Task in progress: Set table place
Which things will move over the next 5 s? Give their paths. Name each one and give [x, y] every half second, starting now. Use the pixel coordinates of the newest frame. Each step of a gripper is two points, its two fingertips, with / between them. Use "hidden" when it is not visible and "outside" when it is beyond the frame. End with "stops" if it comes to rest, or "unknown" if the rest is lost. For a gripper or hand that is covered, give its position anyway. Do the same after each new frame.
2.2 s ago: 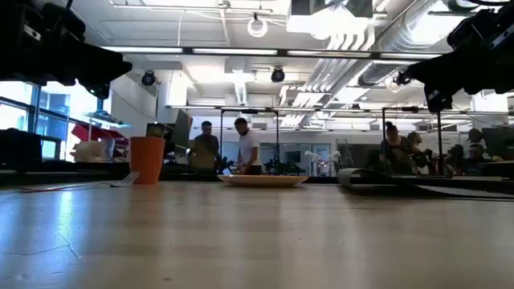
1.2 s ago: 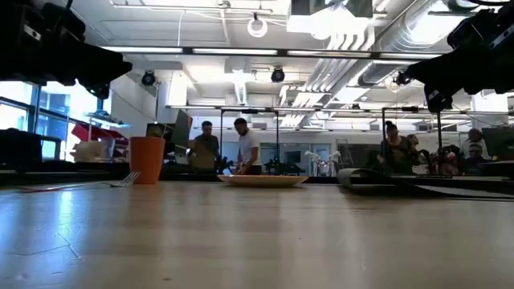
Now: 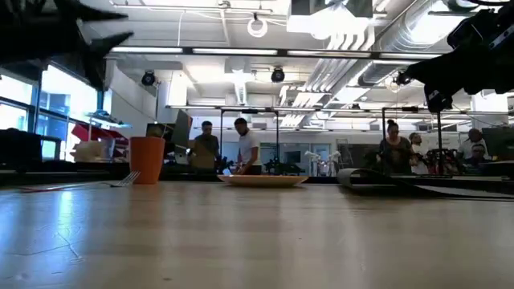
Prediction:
orange cloth napkin: hidden hidden hidden hidden hidden hidden [93, 94] [161, 139] [218, 123] [206, 144] [168, 180]
left gripper: [128, 16]/[133, 33] [147, 15]/[146, 31] outside outside outside outside outside outside outside outside outside
right gripper: [406, 71]/[405, 75] [406, 71]/[405, 75] [406, 71]/[405, 75] [406, 71]/[405, 75] [406, 71]/[405, 75] [406, 71]/[405, 75] [406, 71]/[405, 75] [405, 71]/[404, 75] [399, 63]/[399, 68] [389, 58]/[389, 66] [378, 54]/[378, 66]

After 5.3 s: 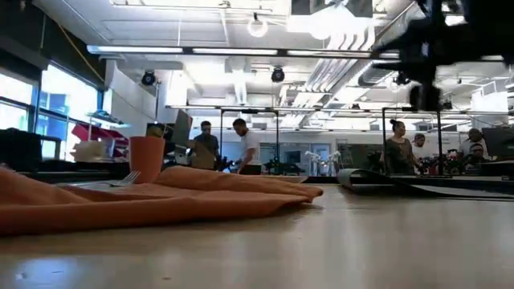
orange cloth napkin: [145, 201] [127, 190] [110, 178] [99, 167] [96, 165] [100, 167] [201, 136] [228, 163] [256, 190] [261, 195] [258, 196]
left gripper: outside outside outside outside outside outside outside outside outside [2, 188]/[16, 185] [0, 190]/[5, 187]
right gripper: [371, 52]/[372, 66] [271, 115]/[265, 116] [201, 157]/[191, 148] [254, 115]/[247, 110] [239, 144]/[229, 131] [199, 187]/[194, 184] [296, 83]/[290, 79] [375, 102]/[369, 99] [455, 122]/[448, 118] [476, 115]/[469, 112] [480, 115]/[471, 113]

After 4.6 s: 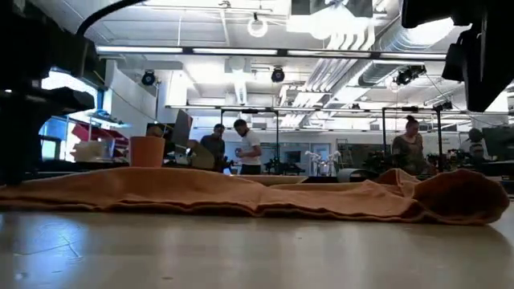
orange cloth napkin: [261, 195] [257, 196] [253, 195] [245, 192] [238, 188] [242, 187] [244, 186] [242, 186] [246, 166] [239, 165] [237, 176]
left gripper: [2, 188]/[16, 185] [0, 191]/[2, 188] [0, 185]/[2, 181] outside outside outside outside outside outside [34, 99]/[41, 96] [50, 99]/[63, 100]
right gripper: [478, 112]/[470, 110] [480, 116]/[471, 113] [480, 116]/[471, 113] [474, 110]/[464, 108] [463, 103]/[453, 100] outside outside [512, 214]/[512, 207] [512, 157]/[509, 152] [444, 132]/[438, 129] [395, 143]/[390, 141]

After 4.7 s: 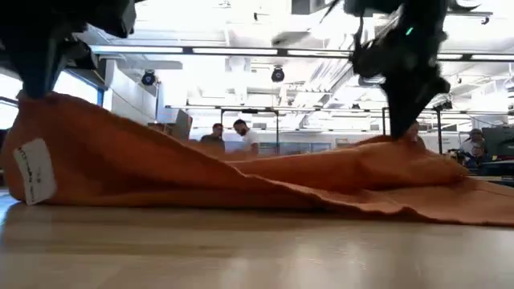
orange cloth napkin: [233, 173] [240, 178] [245, 182] [247, 182] [267, 181] [318, 172] [304, 143] [290, 114] [261, 126] [251, 177] [264, 197]
left gripper: [34, 99]/[41, 96] [60, 99]/[78, 103] [82, 109]/[106, 115] [79, 140]/[98, 135] [68, 95]/[77, 93] [96, 46]/[104, 45] outside outside outside [150, 91]/[155, 90] [151, 96]/[156, 94]
right gripper: [398, 140]/[393, 139] [394, 144]/[388, 143] [391, 148]/[386, 146] [407, 145]/[402, 143] [458, 115]/[453, 114] [474, 47]/[465, 47] outside outside outside [405, 114]/[397, 113] [382, 101]/[398, 100]

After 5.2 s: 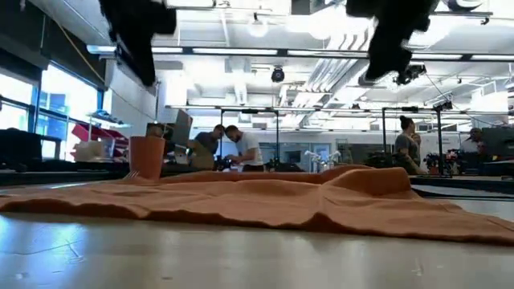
orange cloth napkin: [269, 201] [269, 201] [267, 207] [264, 213] [263, 218] [261, 223] [258, 158] [250, 157] [247, 182] [257, 198] [257, 200]
left gripper: [147, 86]/[153, 83] outside outside outside outside outside outside [80, 116]/[87, 113] [75, 120]/[83, 118] [47, 116]/[56, 114] outside
right gripper: [369, 80]/[402, 79] [451, 190]/[446, 185] outside outside outside outside outside [410, 136]/[404, 133] [402, 138]/[395, 136] [404, 137]/[393, 135] [414, 147]/[407, 140]

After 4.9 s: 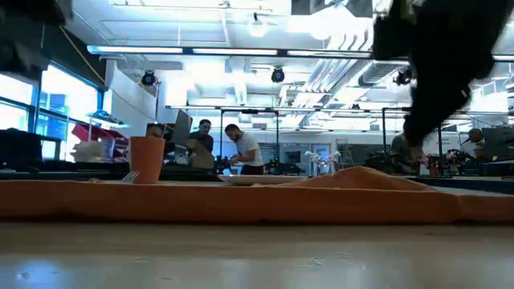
orange cloth napkin: [257, 200] [257, 201] [257, 202] [257, 203] [252, 156] [243, 116] [186, 144] [191, 174] [196, 204] [194, 208] [193, 207]
left gripper: outside outside outside outside outside outside [18, 20]/[27, 18] [10, 48]/[16, 46] [2, 76]/[6, 73] outside outside
right gripper: [414, 147]/[407, 140] outside outside outside outside outside [358, 96]/[351, 94] [350, 108]/[336, 104] [341, 120]/[321, 113] [320, 177]/[312, 173] [309, 168]/[306, 165]

